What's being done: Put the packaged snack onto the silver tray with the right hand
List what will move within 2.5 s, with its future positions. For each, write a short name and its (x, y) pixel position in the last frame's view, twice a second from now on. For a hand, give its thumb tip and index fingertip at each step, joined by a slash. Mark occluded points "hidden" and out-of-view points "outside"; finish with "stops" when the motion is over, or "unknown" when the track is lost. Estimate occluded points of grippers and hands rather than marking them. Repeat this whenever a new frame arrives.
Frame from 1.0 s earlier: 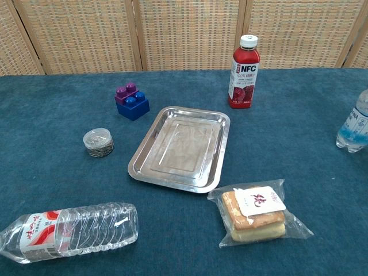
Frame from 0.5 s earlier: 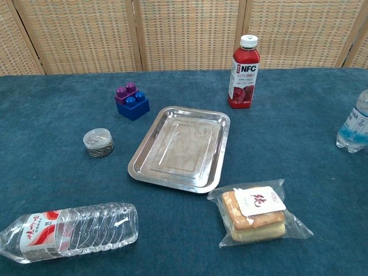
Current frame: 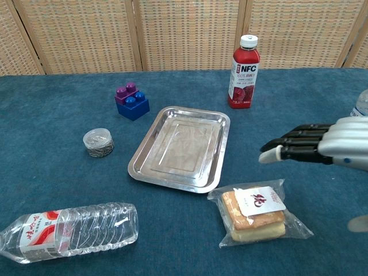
packaged cake snack in clear wrapper: (256, 214) (262, 221) (227, 165) (181, 131) (180, 136) (182, 139)
five-fingered robot hand: (350, 225)/(260, 159) (286, 244)/(224, 202) (238, 182)/(198, 143) (189, 142)/(161, 115) (187, 136)/(152, 92) (225, 122)/(177, 63)

